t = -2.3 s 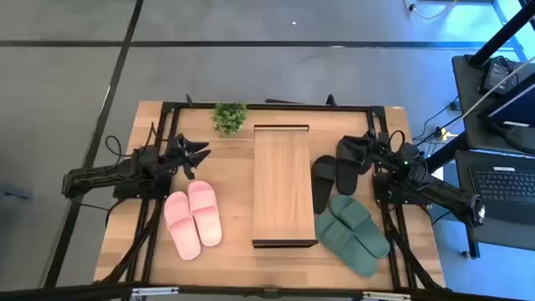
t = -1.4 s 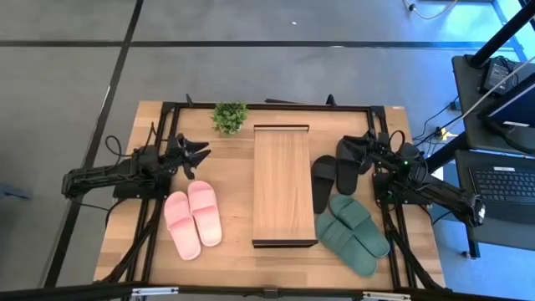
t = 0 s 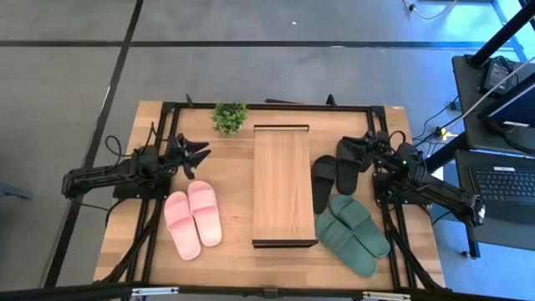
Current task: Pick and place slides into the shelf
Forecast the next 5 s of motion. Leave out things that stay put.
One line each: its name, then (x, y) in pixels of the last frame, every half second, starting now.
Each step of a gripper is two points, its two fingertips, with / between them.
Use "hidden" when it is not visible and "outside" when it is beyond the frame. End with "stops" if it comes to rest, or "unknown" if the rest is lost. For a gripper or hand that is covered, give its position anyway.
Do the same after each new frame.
black slide: (348, 166) (348, 166) (348, 166) (348, 166) (348, 166) (348, 166) (348, 166) (349, 161) (353, 157) (354, 146) (323, 126)
robot's right gripper: (343, 141)/(343, 138) (348, 140)/(348, 134) (354, 134)/(356, 122) (351, 128)/(358, 116) (356, 156)/(360, 144) (349, 163)/(352, 151) (344, 161)/(347, 149) (345, 155)/(349, 145) (349, 150)/(349, 150) (360, 136)/(360, 136) (323, 111)/(323, 110)

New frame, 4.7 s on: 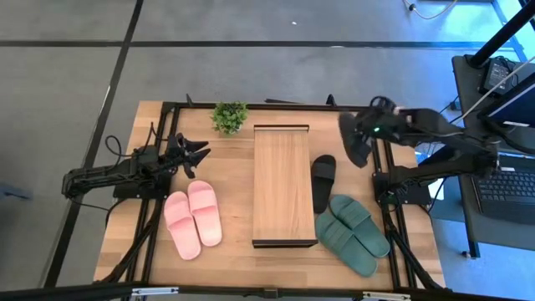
black slide: (354, 140) (303, 116) (282, 128) (277, 140) (278, 135) (278, 139) stops
robot's right gripper: (356, 123)/(356, 122) (303, 108)/(303, 108) (278, 125)/(277, 124) (273, 139)/(273, 139) (274, 135)/(273, 135) (272, 140)/(272, 139) (276, 142)/(274, 141) (277, 142)/(275, 140) (279, 142)/(274, 138) (291, 135)/(285, 129) (317, 149)/(316, 139)

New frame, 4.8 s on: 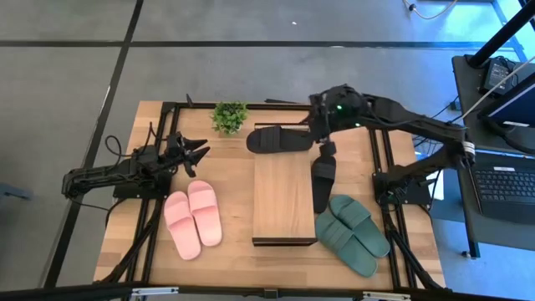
black slide: (322, 184) (322, 184) (322, 184) (321, 186) (320, 187) (321, 187) (321, 187) (321, 188) (325, 188) (336, 179) (335, 159)
robot's right gripper: (301, 136)/(299, 126) (327, 169)/(326, 160) (324, 180)/(324, 173) (327, 189)/(327, 183) (327, 191)/(329, 177) (325, 188)/(329, 175) (328, 185)/(332, 172) (327, 185)/(331, 171) (329, 179)/(330, 176) (340, 168)/(341, 168) (339, 141)/(340, 140)

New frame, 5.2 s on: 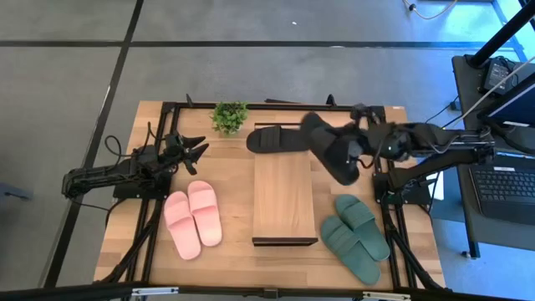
black slide: (329, 149) (298, 150) (285, 168) (283, 167) (281, 166) (280, 162) stops
robot's right gripper: (325, 130)/(325, 129) (287, 144)/(286, 143) (273, 161)/(272, 160) (270, 164)/(270, 163) (268, 160)/(267, 160) (267, 157)/(266, 156) (268, 157)/(266, 155) (270, 155)/(264, 150) (272, 153)/(266, 147) (274, 153)/(268, 146) (277, 159)/(271, 152)

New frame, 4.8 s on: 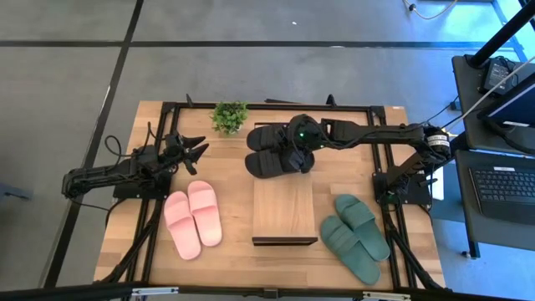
green slide: (362, 227) (362, 227) (362, 227) (362, 227) (362, 227) (362, 227) (362, 227) (362, 227) (362, 227) (359, 223) (354, 217)
robot's right gripper: (276, 158)/(270, 151) (277, 154)/(273, 147) (279, 155)/(275, 147) (284, 156)/(279, 148) (287, 155)/(283, 146) (304, 145)/(304, 135) (340, 189)/(337, 179) (358, 217)/(354, 208) (366, 233)/(363, 224) (361, 228)/(359, 218) (354, 222)/(353, 213)

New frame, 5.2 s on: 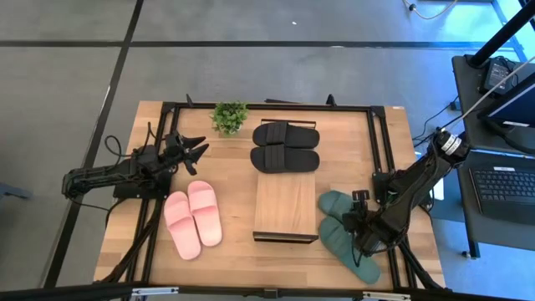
green slide: (352, 215) (351, 213) (351, 212) (351, 205) (350, 193) (346, 188) (347, 182) (346, 173) (345, 164) stops
green slide: (349, 249) (349, 248) (349, 247) (349, 240) (350, 232) stops
robot's right gripper: (351, 220)/(350, 210) (344, 214)/(344, 205) (344, 214)/(344, 206) (346, 204)/(346, 203) (346, 185)/(346, 184) (338, 181)/(337, 181) (335, 171)/(334, 171) (333, 166)/(333, 165) (331, 160)/(331, 159) (331, 161)/(328, 157) (331, 160)/(328, 156)

